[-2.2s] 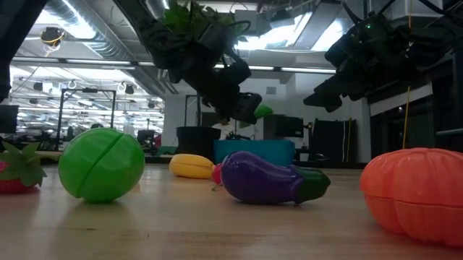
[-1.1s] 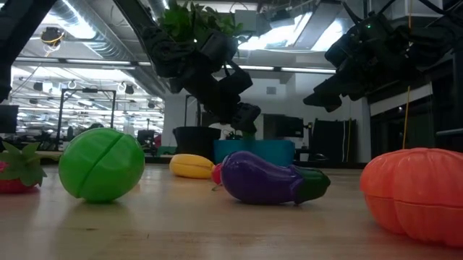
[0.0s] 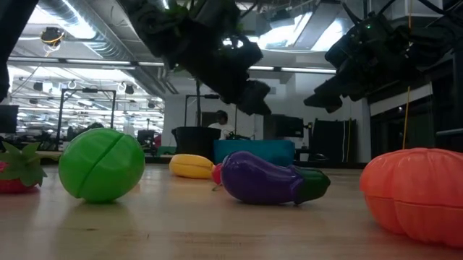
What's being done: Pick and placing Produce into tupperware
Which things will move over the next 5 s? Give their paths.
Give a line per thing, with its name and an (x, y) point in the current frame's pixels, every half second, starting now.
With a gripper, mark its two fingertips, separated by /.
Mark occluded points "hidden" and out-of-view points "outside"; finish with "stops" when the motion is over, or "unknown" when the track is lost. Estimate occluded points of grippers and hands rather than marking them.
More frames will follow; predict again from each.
robot's left gripper: (262, 107)/(270, 112) (270, 96)/(276, 98) (226, 67)/(226, 62) (169, 35)/(154, 22) (146, 45)/(129, 31) (150, 49)/(134, 37) (145, 64)/(129, 53) (136, 76)/(120, 65) (134, 82)/(118, 72) (133, 85)/(117, 75) (133, 86)/(117, 76)
robot's right gripper: (314, 92)/(304, 102) (314, 92)/(304, 103) (315, 90)/(304, 101) (314, 89)/(303, 100) (314, 88)/(303, 100) (314, 67)/(300, 81) (309, 68)/(297, 84) (285, 126)/(274, 131) (266, 153)/(257, 153) (263, 160)/(256, 158) (264, 177)/(256, 173)

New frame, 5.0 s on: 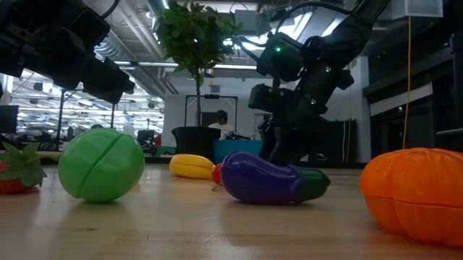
small dark toy produce: hidden hidden hidden (284, 97) (299, 91) (313, 81) (317, 67) (320, 61) (320, 60) (315, 68) (311, 75)
robot's left gripper: (133, 86)/(117, 76) (133, 87)/(117, 77) (133, 87)/(117, 77) (133, 87)/(118, 77) (135, 88)/(121, 79) (140, 89)/(128, 80) (144, 87)/(133, 78) stops
robot's right gripper: (264, 177)/(256, 173) (261, 175)/(255, 172) (260, 173)/(257, 172) (276, 111)/(274, 112) (306, 96)/(304, 98) (308, 78)/(304, 82) (316, 59)/(311, 62) (318, 57)/(313, 61) (318, 57)/(313, 61) (308, 65)/(306, 69) (304, 75)/(306, 77)

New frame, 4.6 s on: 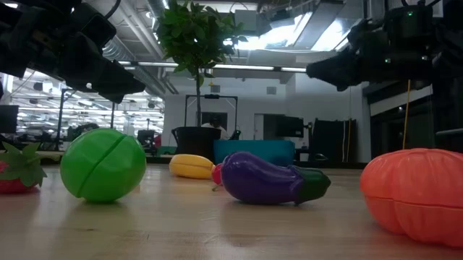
small dark toy produce: (314, 70) (310, 76) (288, 93) (287, 96) (286, 99) (284, 105) (273, 127) (263, 141) hidden hidden hidden
robot's right gripper: (306, 69)/(305, 72) (302, 76)/(303, 78) (281, 93)/(283, 95) (265, 93)/(267, 94) (272, 103)/(273, 105) (284, 104)/(283, 105) (269, 128)/(268, 129) (258, 142)/(258, 144) (259, 144)/(259, 146) (257, 143)/(256, 146) (257, 131)/(257, 136)

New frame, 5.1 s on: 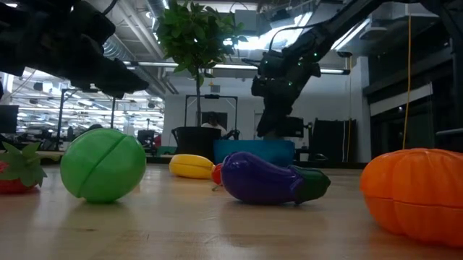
robot's left gripper: (147, 85)/(137, 78) (126, 59)/(114, 50) (114, 69)/(105, 59) (103, 91)/(96, 85) (94, 106)/(85, 100) (95, 109)/(81, 99) (97, 108)/(85, 98) (99, 141)/(90, 141) (105, 166)/(93, 172) (111, 172)/(94, 181) (104, 175)/(93, 181)
robot's right gripper: (258, 129)/(258, 135) (271, 87)/(270, 95) (297, 56)/(293, 67) (300, 56)/(295, 67) (300, 57)/(296, 68) (301, 57)/(296, 69) (301, 58)/(296, 69) stops

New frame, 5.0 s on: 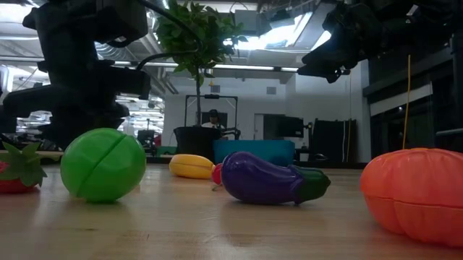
tan toy potato: hidden hidden (129, 101) (139, 55) (132, 41) (127, 36) (125, 26) (163, 16) (188, 30) (209, 50) (225, 66)
robot's left gripper: (104, 175)/(93, 181) (113, 158)/(101, 162) (147, 118)/(140, 119) (154, 53)/(151, 50) (154, 46)/(149, 39) (147, 42)/(139, 32) (144, 36)/(134, 23) (185, 27)/(179, 13) (228, 31)/(235, 20) (232, 60)/(246, 57) (227, 67)/(241, 64)
robot's right gripper: (302, 61)/(297, 72) (304, 64)/(299, 76) (304, 64)/(299, 75) (305, 66)/(300, 78) (296, 72)/(291, 83) (293, 68)/(288, 79) (297, 55)/(292, 66) (316, 49)/(313, 59) (327, 48)/(321, 59) (331, 42)/(326, 53) (331, 43)/(326, 54)

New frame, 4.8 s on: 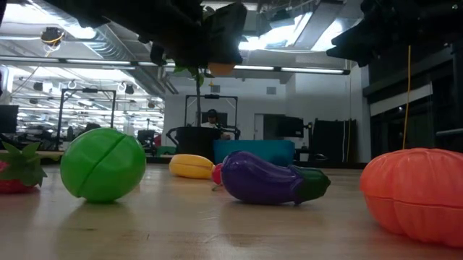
tan toy potato: (221, 61) (231, 73) (240, 85) (250, 97) (258, 107) (264, 117) (261, 125) (258, 132) hidden hidden hidden
robot's left gripper: (224, 63)/(239, 61) (241, 66)/(255, 65) (251, 85)/(263, 84) (254, 101)/(264, 101) (265, 104)/(273, 106) (264, 119)/(273, 122) (261, 130)/(269, 134) (259, 136)/(267, 140) (259, 136)/(268, 140) (266, 126)/(275, 130) (281, 88)/(290, 92)
robot's right gripper: (331, 43)/(326, 54) (331, 43)/(326, 54) (333, 47)/(328, 58) (333, 47)/(328, 58) (334, 50)/(328, 60) (335, 56)/(330, 65) stops

